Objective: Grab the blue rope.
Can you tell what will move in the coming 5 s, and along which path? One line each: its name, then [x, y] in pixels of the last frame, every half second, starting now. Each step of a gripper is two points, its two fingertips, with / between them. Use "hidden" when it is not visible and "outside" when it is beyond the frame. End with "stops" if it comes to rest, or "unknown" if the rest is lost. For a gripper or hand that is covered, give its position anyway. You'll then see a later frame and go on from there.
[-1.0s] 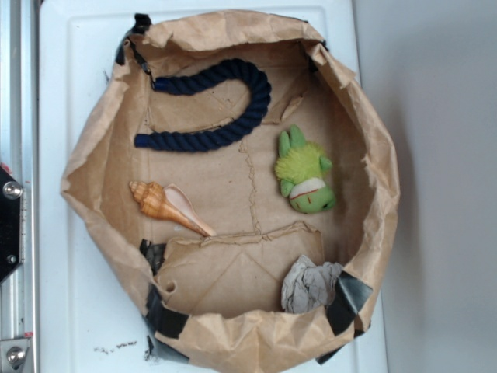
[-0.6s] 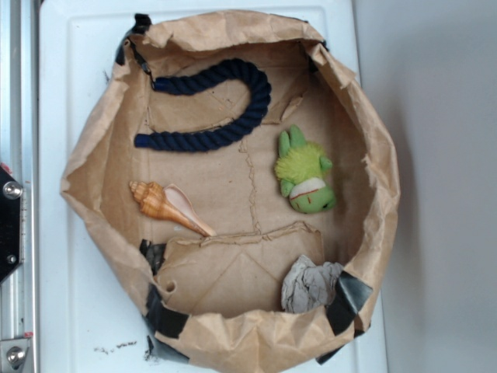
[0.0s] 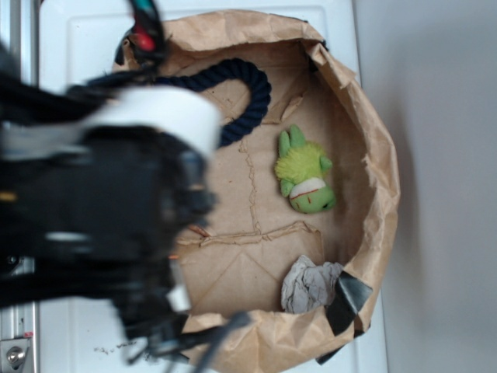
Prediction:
black robot gripper: [151, 276]/[159, 159] [176, 219]/[176, 126] [171, 208]/[163, 117] [179, 207]/[173, 118] [219, 200]/[225, 124] [229, 195]/[236, 126] [235, 177]/[241, 135] [234, 181]/[242, 127] [233, 185]/[244, 120] [233, 178]/[240, 102] [239, 164]/[238, 87]

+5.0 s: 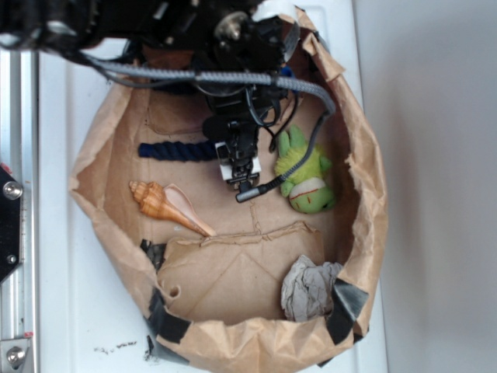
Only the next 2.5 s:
dark blue rope: [210, 113] [210, 113] [210, 110] [207, 107] [196, 112] [180, 95]
black robot gripper: [239, 164]/[238, 87] [244, 166]/[246, 92] [244, 159]/[247, 105] [238, 142]/[242, 119] [219, 159]/[224, 131] [211, 145]/[214, 112]

